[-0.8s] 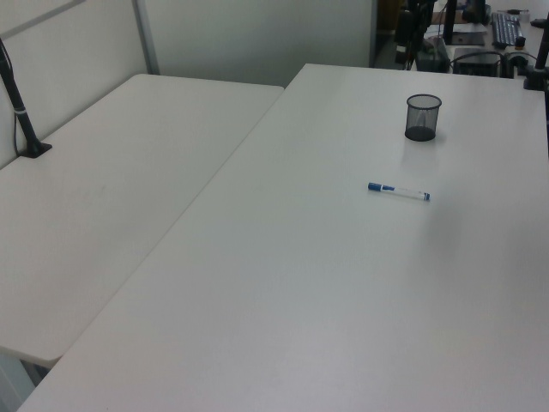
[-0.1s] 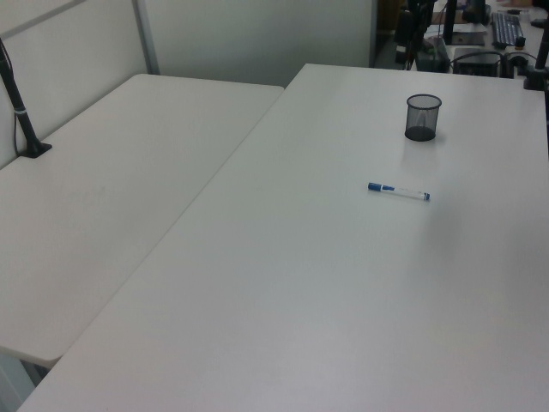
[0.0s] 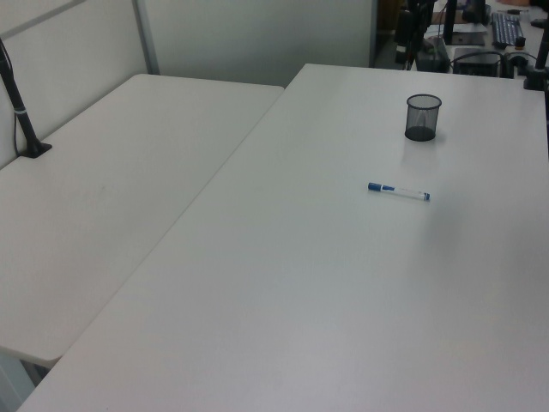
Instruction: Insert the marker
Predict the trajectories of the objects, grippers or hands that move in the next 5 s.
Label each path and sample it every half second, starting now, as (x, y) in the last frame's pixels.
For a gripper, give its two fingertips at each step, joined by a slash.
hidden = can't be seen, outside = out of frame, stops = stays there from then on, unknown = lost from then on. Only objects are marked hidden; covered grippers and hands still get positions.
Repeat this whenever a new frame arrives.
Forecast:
blue and white marker: (399, 191) (399, 191) (399, 191) (399, 191) (399, 191) (398, 192) (396, 190) (391, 148) (400, 92) (411, 75) (419, 80)
gripper: (416, 52)/(401, 64) (414, 53)/(403, 67) (410, 74)/(405, 92) (393, 123)/(383, 143) (388, 168)/(376, 188) (383, 182)/(374, 193) (374, 180)/(371, 183) (367, 149)/(364, 152) (388, 65)/(384, 67) (397, 58)/(394, 61) (403, 64)/(401, 66)

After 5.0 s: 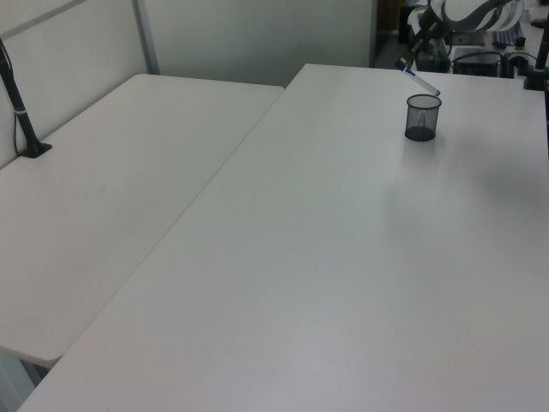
blue and white marker: (419, 80) (417, 85) (415, 89) (416, 95) (419, 100) (420, 109) stops
gripper: (403, 64)/(401, 66) (401, 70)/(399, 72) (400, 72)/(398, 75) (400, 75)/(397, 78) (405, 85)/(403, 88) (407, 76)/(402, 83) (414, 59)/(399, 75) (408, 36)/(395, 45) (414, 23)/(401, 25) (432, 32)/(416, 41) (416, 49)/(399, 65)

